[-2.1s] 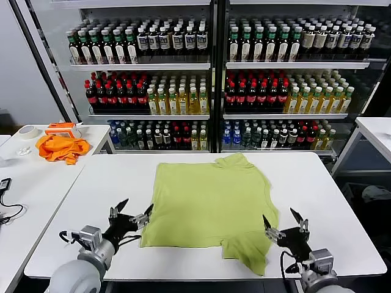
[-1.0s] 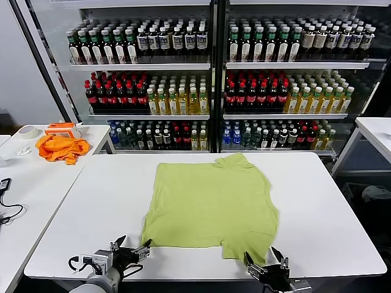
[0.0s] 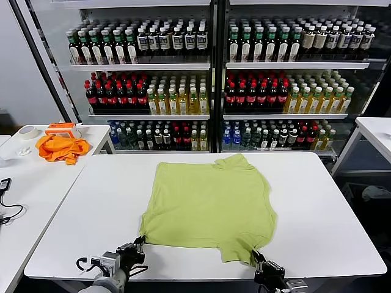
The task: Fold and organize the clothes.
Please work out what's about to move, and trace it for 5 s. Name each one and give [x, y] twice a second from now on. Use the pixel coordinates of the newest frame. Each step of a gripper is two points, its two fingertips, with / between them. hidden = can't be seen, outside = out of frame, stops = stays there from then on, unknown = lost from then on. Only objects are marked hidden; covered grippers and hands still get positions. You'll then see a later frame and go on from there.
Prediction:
robot's left gripper: [144, 236]/[146, 237] [145, 235]/[146, 235] [139, 241]/[140, 241] [141, 220]/[142, 220] [148, 203]/[149, 203] [152, 200]/[153, 200] [151, 197]/[154, 198] [138, 193]/[153, 195] [138, 209]/[158, 212] [146, 216]/[156, 217] [145, 217]/[146, 217]
robot's right gripper: [253, 254]/[252, 254] [260, 257]/[258, 257] [259, 257]/[258, 258] [259, 233]/[257, 233] [258, 220]/[257, 220] [257, 217]/[256, 217] [264, 215]/[257, 215] [286, 217]/[265, 218] [286, 229]/[263, 229] [274, 231]/[266, 232] [269, 235]/[267, 235]

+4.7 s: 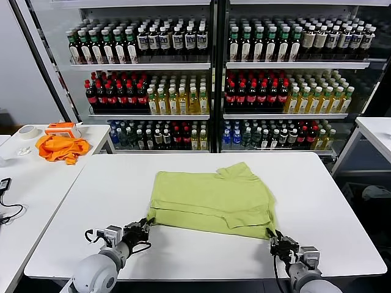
light green T-shirt: [212, 202] [208, 209] [203, 224] [202, 225] stops
robot's left gripper: [150, 217]/[154, 218] [140, 224]/[141, 224] [132, 244]/[133, 244] [124, 229]/[136, 233] [127, 202]/[149, 208] [134, 186]/[154, 191] [134, 187]/[152, 192] [139, 188]/[152, 191] [147, 190]/[149, 191] [146, 187]/[147, 187] [145, 193]/[146, 193]
robot's right gripper: [270, 231]/[268, 232] [269, 240]/[267, 240] [268, 253]/[265, 254] [282, 231]/[264, 234] [268, 196]/[244, 198] [250, 180]/[230, 181] [243, 177]/[224, 177] [238, 180]/[226, 180] [231, 181]/[230, 181] [232, 176]/[231, 176] [240, 188]/[239, 188]

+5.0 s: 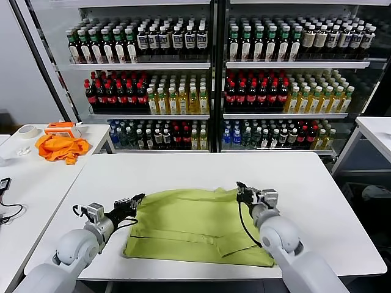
light green T-shirt: [200, 226] [200, 231] [200, 234] [200, 236] [201, 237] [201, 237] [201, 237] [201, 237] [202, 237] [191, 236] [151, 231]
robot's left gripper: [145, 193]/[146, 193] [146, 200]/[147, 200] [145, 203]/[146, 203] [145, 206]/[146, 206] [143, 212]/[144, 212] [139, 211]/[146, 214] [127, 213]/[148, 216] [127, 222]/[150, 223] [136, 225]/[147, 224] [139, 223]/[141, 223] [88, 207]/[90, 207]
robot's right gripper: [240, 188]/[239, 188] [247, 202]/[246, 202] [252, 211]/[250, 211] [254, 217]/[252, 217] [252, 227]/[250, 227] [258, 226]/[249, 228] [267, 224]/[244, 226] [268, 222]/[244, 225] [266, 222]/[241, 224] [265, 220]/[240, 223] [265, 215]/[241, 218]

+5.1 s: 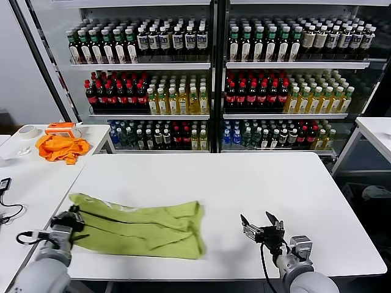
light green T-shirt: [138, 229] [142, 230] [152, 230] [157, 229] [157, 229] [157, 230] [157, 230] [157, 230] [149, 229] [118, 219] [106, 211]
robot's left gripper: [77, 202]/[79, 202] [106, 197]/[107, 197] [141, 199]/[142, 200] [161, 201]/[163, 202] [175, 206]/[181, 206] [152, 204]/[172, 204] [122, 217]/[146, 218] [121, 221]/[139, 221] [135, 225]/[139, 225] [96, 200]/[98, 200] [112, 196]/[114, 196]
robot's right gripper: [265, 214]/[241, 217] [269, 215]/[244, 217] [271, 216]/[246, 218] [272, 216]/[247, 218] [273, 215]/[248, 217] [270, 213]/[246, 215] [273, 213]/[249, 215] [272, 213]/[248, 215] [274, 212]/[249, 214] [273, 209]/[249, 211] [272, 209]/[247, 211]

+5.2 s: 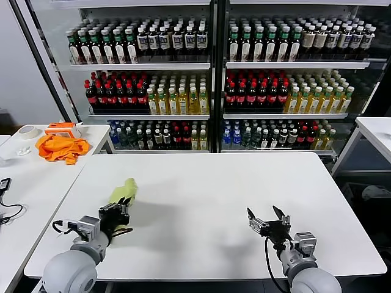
light green T-shirt: [114, 211] [106, 205] [94, 204] [118, 212] [143, 215] [155, 217] [155, 217] [155, 217] [155, 217] [155, 217] [161, 216]
robot's left gripper: [128, 195]/[130, 195] [99, 181]/[101, 182] [74, 174]/[76, 175] [129, 194]/[130, 195] [162, 194]/[166, 194] [155, 180]/[173, 181] [122, 177]/[148, 180] [110, 181]/[137, 184] [108, 182]/[135, 186] stops
robot's right gripper: [272, 209]/[247, 210] [274, 209]/[249, 210] [276, 209]/[251, 211] [277, 210]/[252, 211] [281, 207]/[256, 208] [272, 205]/[248, 207] [237, 208]/[213, 212] [208, 218]/[185, 223] [198, 216]/[176, 220] [189, 221]/[177, 223] [182, 219]/[181, 219]

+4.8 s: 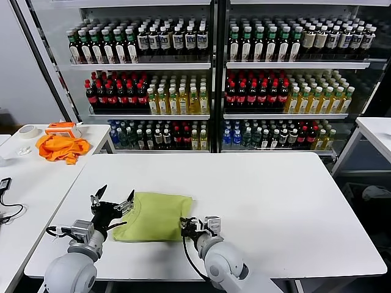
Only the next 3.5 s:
light green T-shirt: [155, 217] [173, 213] [190, 210] [206, 209] [216, 208] stops
robot's left gripper: [107, 185]/[134, 189] [108, 184]/[134, 188] [115, 183]/[141, 187] [117, 184]/[142, 188] [119, 184]/[143, 188] [118, 181]/[143, 185] [124, 178]/[148, 182] [131, 173]/[156, 179]
robot's right gripper: [182, 222]/[179, 223] [190, 207]/[188, 207] [226, 203]/[225, 203] [243, 201]/[240, 201] [262, 192]/[245, 194] [286, 182]/[262, 184] [298, 177]/[273, 180] [302, 176]/[277, 179]

